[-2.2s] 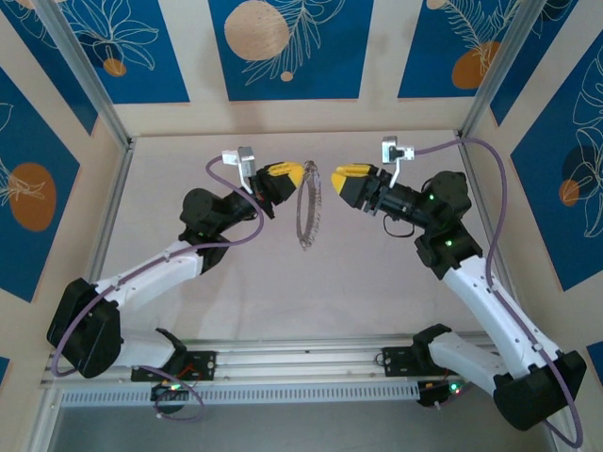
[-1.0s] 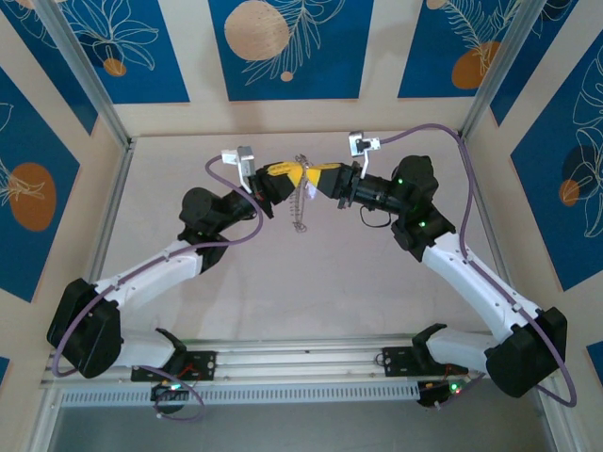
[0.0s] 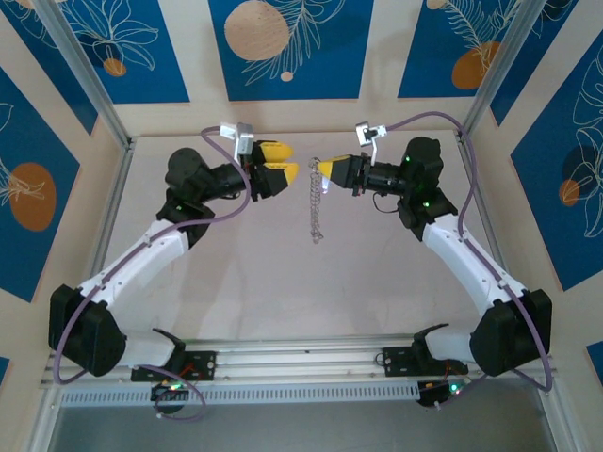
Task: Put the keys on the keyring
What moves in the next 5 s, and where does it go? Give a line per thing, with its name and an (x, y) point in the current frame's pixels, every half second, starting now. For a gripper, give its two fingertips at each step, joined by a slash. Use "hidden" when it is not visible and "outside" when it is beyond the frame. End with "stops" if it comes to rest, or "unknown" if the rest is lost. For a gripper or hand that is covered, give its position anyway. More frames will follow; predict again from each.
keyring with coiled lanyard: (316, 199) (312, 194) (304, 194) (306, 197) (308, 192) stops
key with lilac head: (324, 181) (320, 182) (318, 181) (318, 179) (318, 178) (318, 176) (317, 173) (313, 172) (313, 174) stops
robot's left gripper: (291, 151)/(297, 165) (298, 149)/(300, 162) (303, 152)/(303, 159) (304, 152)/(303, 159) (308, 159)/(307, 164) (311, 163)/(311, 165) (311, 165)/(311, 165) stops

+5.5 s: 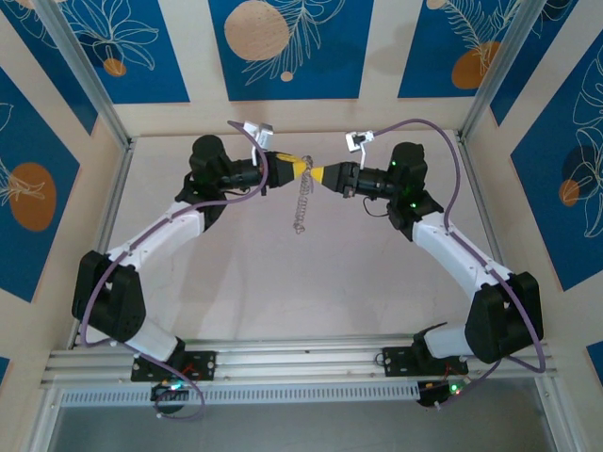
keyring with coiled lanyard: (303, 193) (303, 190) (302, 187) (304, 185) (306, 186) (304, 189) (302, 196) (310, 191) (318, 186) stops
key with lilac head: (310, 181) (308, 176) (306, 172) (307, 169) (308, 169) (309, 172) (312, 177) (315, 173) stops
robot's left gripper: (305, 165)/(305, 165) (303, 164)/(303, 165) (301, 155)/(301, 155) (302, 154)/(302, 154) (303, 154)/(303, 154) (303, 152)/(303, 152) (304, 148)/(307, 155) (297, 139)/(301, 148) (307, 145)/(308, 151) (308, 148)/(309, 153) (311, 151)/(311, 154)
robot's right gripper: (311, 172)/(311, 172) (304, 179)/(305, 178) (323, 176)/(326, 175) (321, 155)/(324, 154) (307, 155)/(308, 154) (305, 154)/(305, 154) (309, 158)/(309, 158) (324, 148)/(324, 148) (318, 155)/(318, 154) stops

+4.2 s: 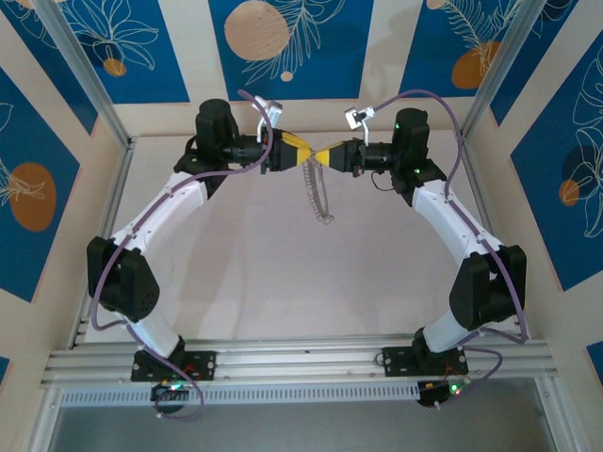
robot's left gripper: (308, 147)/(309, 152) (309, 149)/(310, 153) (313, 153)/(313, 155) (315, 156)/(315, 156) (318, 159)/(318, 159) (316, 154)/(316, 154) (316, 153)/(316, 153) (316, 152)/(316, 152) (316, 150)/(316, 150) (314, 155)/(314, 155) (314, 156)/(314, 156)
robot's right gripper: (316, 156)/(316, 156) (315, 156)/(315, 156) (315, 156)/(315, 155) (315, 155)/(315, 155) (325, 162)/(326, 160) (332, 166)/(335, 164) (321, 171)/(324, 168) (318, 171)/(320, 167) (318, 172)/(318, 172) (311, 180)/(311, 180) (308, 185)/(308, 185)

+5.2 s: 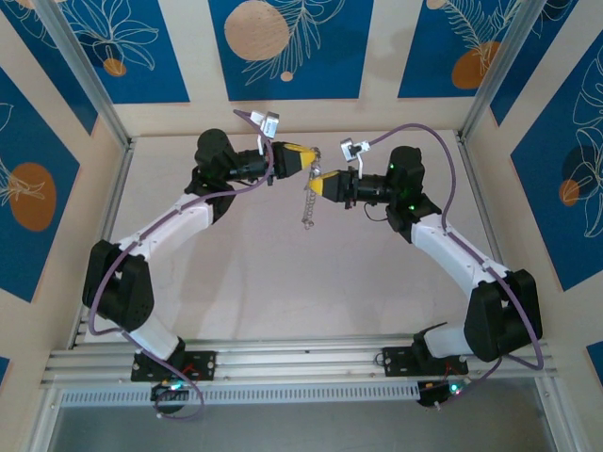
keyring with coiled lanyard: (312, 186) (308, 189) (310, 186) (308, 179) (309, 174) (308, 172) (306, 172) (307, 170) (312, 164) (319, 157) (314, 160)
key with lilac head: (316, 169) (314, 170) (318, 169) (318, 162) (319, 158) (317, 157) (313, 154) (313, 153) (319, 148) (325, 142) (323, 141)
robot's left gripper: (314, 155)/(314, 155) (315, 157)/(315, 157) (307, 151)/(307, 151) (307, 142)/(307, 143) (310, 141)/(310, 141) (307, 137)/(307, 137) (307, 136)/(307, 136) (306, 134)/(306, 134) (306, 138)/(308, 139) (289, 124)/(294, 128) (292, 121)/(294, 127)
robot's right gripper: (311, 183)/(311, 183) (307, 187)/(307, 187) (327, 186)/(329, 183) (336, 155)/(339, 153) (325, 142)/(327, 140) (311, 142)/(312, 141) (310, 139)/(311, 138) (310, 135)/(310, 135) (316, 133)/(316, 133) (324, 124)/(324, 124) (321, 122)/(321, 122)

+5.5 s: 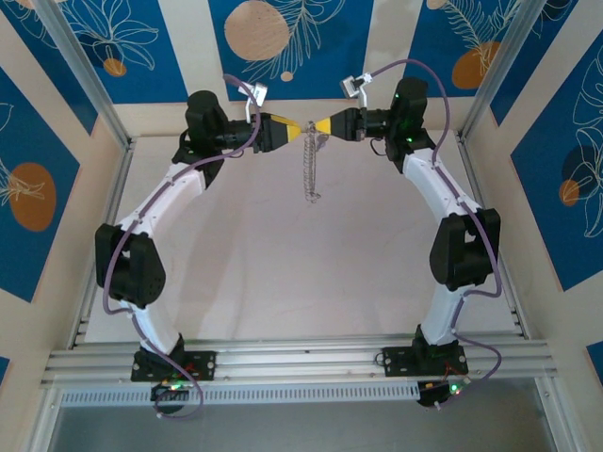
key with lilac head: (321, 140) (315, 142) (312, 142) (311, 141) (310, 141) (310, 140) (309, 138) (307, 135) (312, 135) (314, 133) (316, 133)
robot's left gripper: (297, 126)/(299, 130) (298, 126)/(299, 129) (298, 124)/(299, 126) (299, 124)/(300, 126) (300, 127)/(301, 128) (301, 130)/(301, 131) (302, 129)/(302, 129) (302, 123)/(302, 123) (309, 125)/(309, 125) stops
robot's right gripper: (316, 126)/(316, 126) (308, 129)/(308, 129) (305, 129)/(305, 129) (305, 130)/(305, 130) (304, 129)/(304, 129) (304, 129)/(304, 129) (309, 132)/(308, 133) (315, 135)/(315, 135) (315, 133)/(314, 131) (315, 137)/(313, 135) (312, 139)/(311, 137)

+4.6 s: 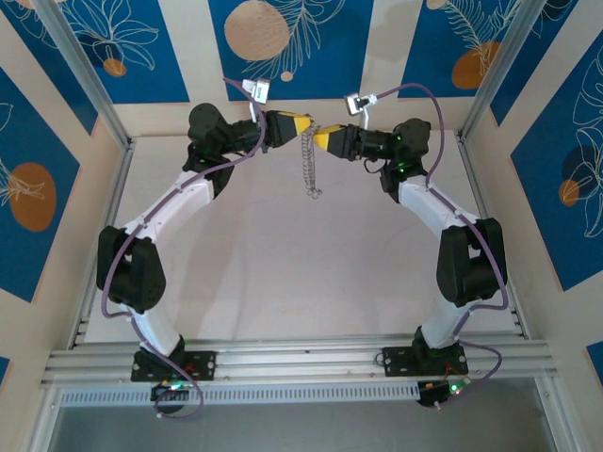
keyring with coiled lanyard: (309, 157) (308, 159) (312, 158) (298, 159) (298, 156) (301, 157) (312, 163) (313, 170) (308, 173) (318, 178) (322, 176)
key with lilac head: (315, 133) (317, 133) (316, 138) (305, 152) (301, 153) (305, 153) (318, 153) (317, 157) (311, 162) (317, 163) (319, 160)
robot's left gripper: (310, 121)/(310, 121) (311, 121)/(311, 121) (311, 121)/(311, 121) (313, 123)/(313, 123) (312, 126)/(312, 126) (312, 126)/(312, 126) (315, 130)/(315, 130) (316, 139)/(316, 139) stops
robot's right gripper: (314, 138)/(312, 136) (312, 139)/(311, 137) (312, 141)/(312, 141) (303, 149)/(303, 149) (302, 150)/(302, 150) (296, 152)/(297, 151) (316, 185)/(318, 178) (334, 160)/(337, 156) (330, 140)/(332, 139) (325, 137)/(327, 135) (320, 140)/(321, 139)

